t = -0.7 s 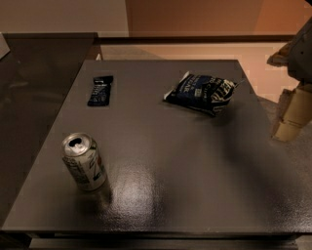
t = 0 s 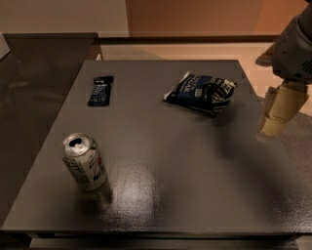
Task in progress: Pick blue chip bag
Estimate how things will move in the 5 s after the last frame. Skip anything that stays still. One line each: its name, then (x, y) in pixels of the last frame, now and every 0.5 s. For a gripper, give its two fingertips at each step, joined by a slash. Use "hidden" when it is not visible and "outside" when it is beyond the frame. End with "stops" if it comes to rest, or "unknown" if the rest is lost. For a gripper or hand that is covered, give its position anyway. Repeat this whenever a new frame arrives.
blue chip bag: (201, 94) (201, 94) (201, 94) (201, 94) (201, 94) (201, 94) (201, 92) (201, 87) (202, 79) (202, 65) (202, 53)
robot gripper: (263, 139)/(255, 62) (239, 130)/(240, 63) (222, 121)/(231, 66) (210, 114)/(224, 71) (201, 110)/(218, 76) (198, 108)/(213, 80) (197, 104)/(208, 85) (197, 98)/(204, 87) (197, 88)/(204, 80) (199, 76)/(205, 68) (199, 65)/(206, 56)

